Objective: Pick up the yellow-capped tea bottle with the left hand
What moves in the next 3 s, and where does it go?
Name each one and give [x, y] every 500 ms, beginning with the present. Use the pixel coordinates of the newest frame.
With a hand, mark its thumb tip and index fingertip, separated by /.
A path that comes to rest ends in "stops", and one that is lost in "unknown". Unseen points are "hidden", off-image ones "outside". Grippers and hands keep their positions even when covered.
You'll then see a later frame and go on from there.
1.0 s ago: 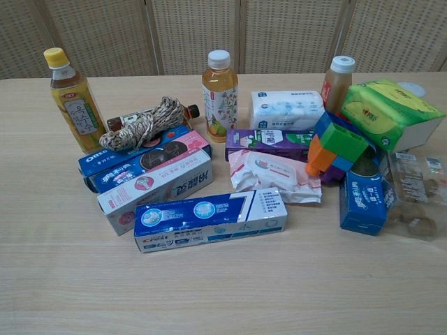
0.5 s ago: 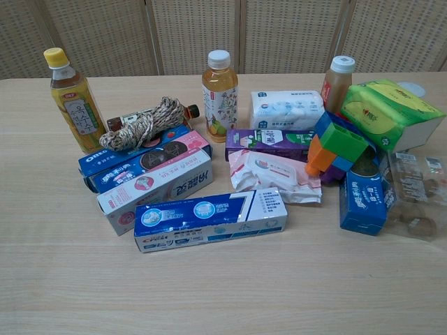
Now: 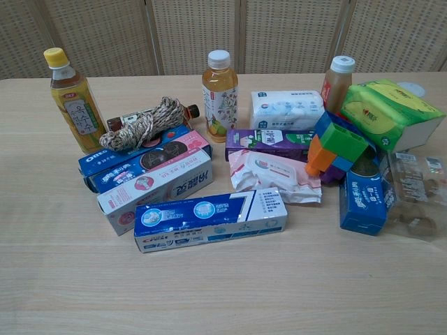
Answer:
yellow-capped tea bottle: [77, 106] [77, 106] [77, 106] [78, 105] [63, 91] [14, 23] [0, 0]
left robot hand: outside [17, 130]/[24, 77] [64, 117]/[54, 77] [90, 106]/[78, 80] [73, 87]/[60, 64] [15, 6]/[3, 0] outside

